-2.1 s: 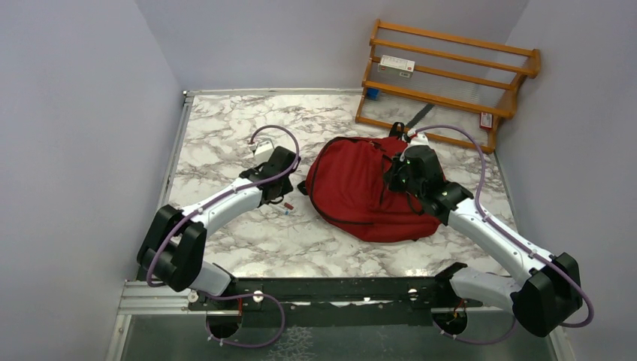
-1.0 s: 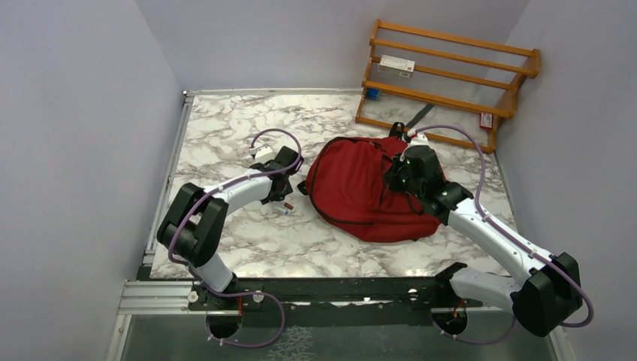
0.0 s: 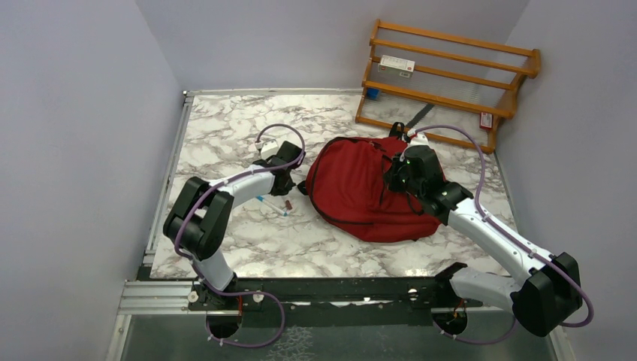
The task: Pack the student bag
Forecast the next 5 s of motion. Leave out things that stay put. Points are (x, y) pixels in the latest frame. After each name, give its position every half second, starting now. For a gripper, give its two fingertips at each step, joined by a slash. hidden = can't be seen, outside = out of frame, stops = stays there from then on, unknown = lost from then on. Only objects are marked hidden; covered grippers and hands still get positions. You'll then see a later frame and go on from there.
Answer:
white marker with red cap: (285, 196) (316, 177) (352, 178) (376, 188) (383, 183) hidden hidden hidden hidden hidden hidden
robot's left gripper: (281, 188)/(282, 188) (308, 163)/(308, 163) (359, 174)/(359, 174) (381, 181)/(381, 181) (389, 175)/(389, 175) (393, 170)/(397, 169) (387, 174)/(392, 174) (363, 174)/(368, 175) (293, 171)/(301, 169) (260, 198)/(275, 188) (259, 206)/(273, 197)

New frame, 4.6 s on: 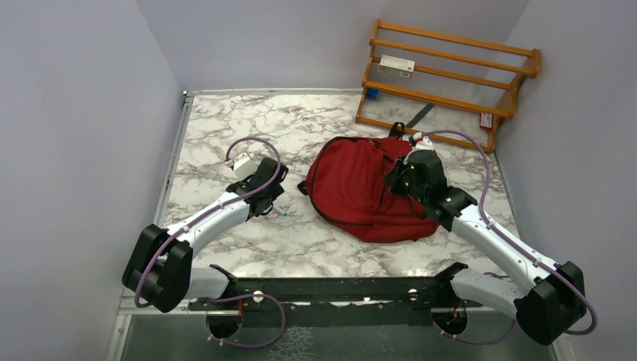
white marker with blue cap: (273, 205) (273, 205) (273, 206) (274, 206) hidden (346, 173) (364, 180) (375, 185) (383, 184) (388, 182) hidden
robot's left gripper: (259, 199)/(274, 188) (260, 206)/(273, 197) (262, 205)/(272, 200) (266, 201)/(268, 200) (292, 162)/(293, 162) (333, 166)/(334, 166) (371, 169)/(372, 170) (380, 179)/(381, 179) (388, 176)/(389, 176) (401, 169)/(402, 169) (397, 172)/(402, 172)

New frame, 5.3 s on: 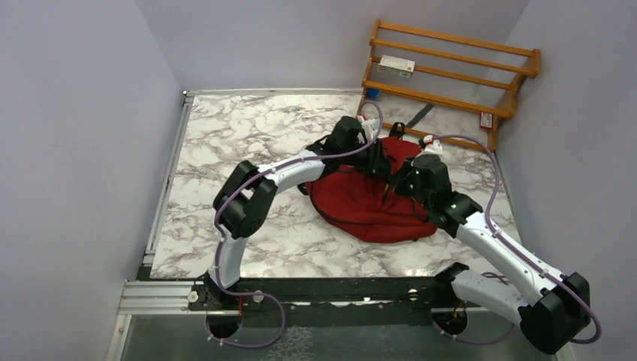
red backpack: (373, 189) (375, 189) (376, 189) (376, 189) (376, 189) (375, 189) (375, 189) (375, 189) (374, 189) (364, 187) (352, 189)
robot's left gripper: (387, 174)/(392, 174) (373, 172)/(379, 172) (377, 160)/(385, 161) (371, 167)/(380, 169) (364, 168)/(373, 170) (352, 165)/(361, 166) (331, 160)/(341, 161) (304, 173)/(319, 174) (307, 180)/(318, 181) (305, 172)/(306, 172) (297, 148)/(302, 148)
robot's right gripper: (391, 176)/(391, 176) (395, 184)/(395, 184) (393, 190)/(393, 190) (384, 190)/(384, 190) (373, 189)/(373, 189) (378, 183)/(383, 183) (398, 175)/(409, 178) (420, 158)/(430, 163) (423, 140)/(434, 146) (417, 154)/(425, 158) (406, 180)/(413, 183)

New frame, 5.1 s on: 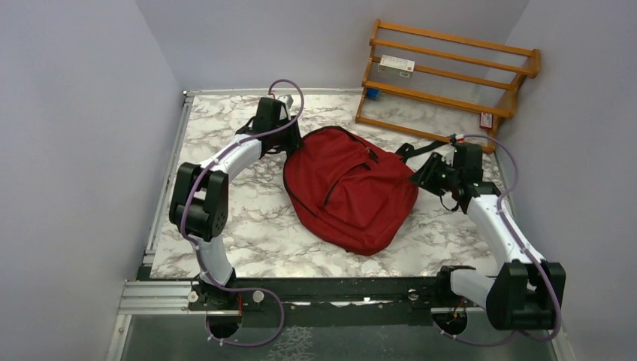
robot's left gripper: (296, 145)/(303, 145) (329, 152)/(335, 154) (362, 207)/(364, 209) (355, 234)/(358, 236) (361, 215)/(365, 218) (337, 177)/(342, 179) (334, 174)/(339, 177) (332, 176)/(337, 178) (330, 174)/(335, 177) (328, 167)/(335, 168) (333, 154)/(343, 155)
robot's right gripper: (409, 178)/(416, 182) (385, 164)/(388, 166) (382, 178)/(385, 180) (385, 183)/(390, 185) (383, 168)/(389, 168) (370, 157)/(376, 155) (365, 169)/(371, 166) (366, 170)/(367, 170) (370, 165)/(370, 165) (359, 173)/(359, 173) (342, 188)/(342, 188)

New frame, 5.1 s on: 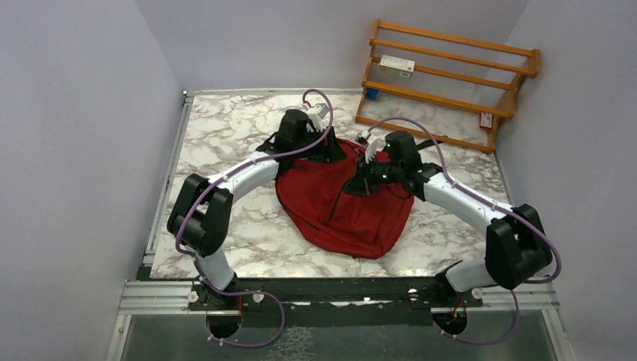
robot's left gripper: (336, 154)/(347, 156) (348, 168)/(360, 171) (356, 167)/(356, 167) (354, 157)/(354, 157) (351, 156)/(351, 156) (350, 157)/(350, 157) (342, 143)/(347, 144) (289, 127)/(301, 128) (242, 149)/(267, 146) (227, 162)/(256, 158) (224, 162)/(253, 156)
robot's right gripper: (344, 189)/(344, 189) (346, 193)/(346, 193) (347, 188)/(347, 188) (341, 193)/(341, 193) (330, 220)/(330, 220) (327, 229)/(328, 228) (338, 200)/(343, 195) (379, 172)/(397, 172) (402, 163)/(428, 170) (403, 163)/(431, 169) (410, 169)/(438, 177)

